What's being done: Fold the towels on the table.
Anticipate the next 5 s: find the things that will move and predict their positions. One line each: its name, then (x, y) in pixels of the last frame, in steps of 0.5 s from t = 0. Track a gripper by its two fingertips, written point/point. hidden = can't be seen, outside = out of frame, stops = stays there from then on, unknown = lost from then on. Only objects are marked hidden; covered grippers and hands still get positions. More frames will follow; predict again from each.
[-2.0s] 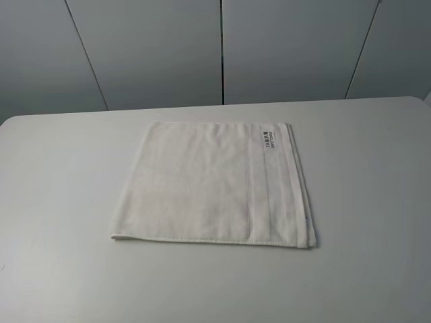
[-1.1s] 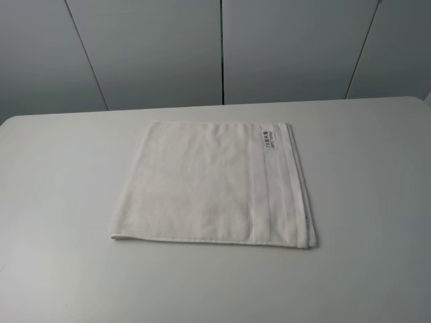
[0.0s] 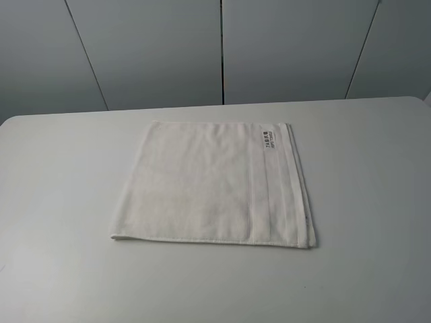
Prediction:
left gripper: outside outside outside (37, 144)/(36, 142) (64, 175)/(62, 173) (100, 220)/(97, 217) (110, 240)/(109, 237) (112, 245)/(111, 243) (112, 242)/(114, 247) (113, 238)/(115, 246) (114, 234)/(116, 245)
right gripper: outside outside outside (371, 155)/(373, 156) (326, 190)/(328, 191) (311, 232)/(313, 234) (307, 240)/(309, 241) (308, 242)/(308, 247) (313, 239)/(310, 253) (313, 245)/(312, 258) (313, 252)/(313, 263)

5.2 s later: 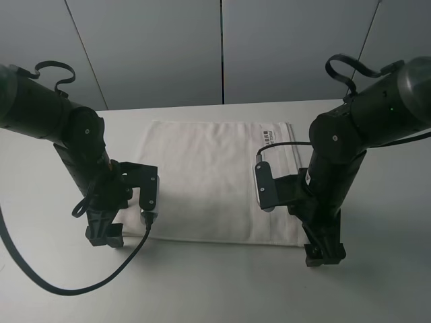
white towel: (216, 185) (216, 185) (215, 184) (215, 184) (215, 186) (216, 192) (217, 201) (220, 202) (225, 195) (226, 190) (226, 184)
left gripper: (114, 232)/(116, 245) (115, 232)/(117, 245) (116, 231)/(118, 244) (119, 226)/(121, 233) (122, 222)/(123, 226) (119, 226)/(121, 230) (113, 235)/(114, 238) (117, 224)/(118, 227) (128, 200)/(127, 204) (128, 180)/(126, 183) (126, 161)/(124, 164)
right gripper: (313, 254)/(314, 264) (304, 240)/(305, 246) (296, 226)/(297, 229) (294, 228)/(295, 231) (293, 232)/(293, 236) (297, 242)/(297, 245) (306, 258)/(307, 261) (311, 251)/(312, 255) (312, 229)/(314, 232) (314, 208)/(316, 211) (316, 187)/(318, 190)

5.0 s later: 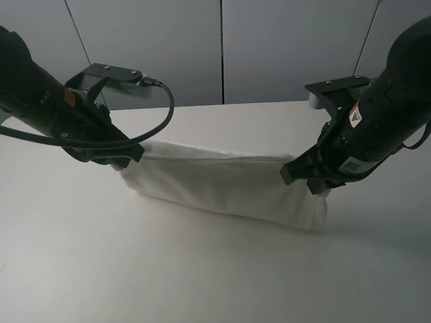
white towel: (226, 184) (224, 176) (223, 177) (224, 186) (224, 186) (224, 186) (224, 186) (224, 186) (224, 186) (224, 184) (223, 181)
left gripper: (126, 161)/(124, 165) (124, 154)/(122, 157) (126, 147)/(120, 153) (134, 140)/(118, 150) (136, 150)/(112, 152) (139, 160)/(106, 153) (142, 168)/(110, 160) (143, 172)/(112, 165) stops
right gripper: (317, 188)/(318, 192) (312, 171)/(313, 174) (299, 162)/(305, 166) (285, 161)/(300, 164) (282, 165)/(317, 165) (280, 169)/(335, 167) (279, 182)/(332, 179) (277, 196)/(328, 195) (274, 201)/(323, 201) (282, 197)/(293, 194) (283, 187)/(291, 183)

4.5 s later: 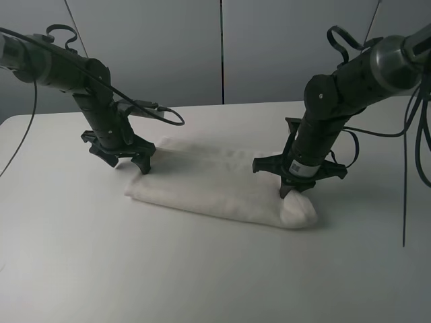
white towel: (224, 184) (223, 181) (222, 178) (205, 173) (189, 169) (181, 166) (178, 165) (176, 166) (175, 168) (175, 171) (176, 175)
left gripper: (145, 174)/(113, 166) (145, 174)/(113, 167) (145, 174)/(114, 167) (145, 174)/(114, 167) (145, 174)/(114, 167) (146, 174)/(116, 168) (147, 174)/(117, 168) (137, 155)/(105, 150) (115, 120)/(81, 116) (94, 95)/(56, 90) (73, 73)/(31, 68)
right gripper: (283, 197)/(292, 194) (282, 187)/(291, 183) (282, 176)/(290, 172) (246, 158)/(254, 156) (211, 140)/(219, 140) (185, 134)/(193, 136) (168, 133)/(176, 134) (163, 134)/(171, 136) (162, 134)/(170, 135) (177, 119)/(188, 118) (195, 99)/(212, 96)

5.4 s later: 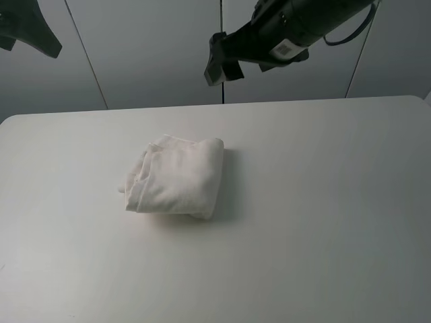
right gripper: (210, 83)/(231, 79) (310, 102)/(351, 112) outside outside outside outside outside outside outside outside outside

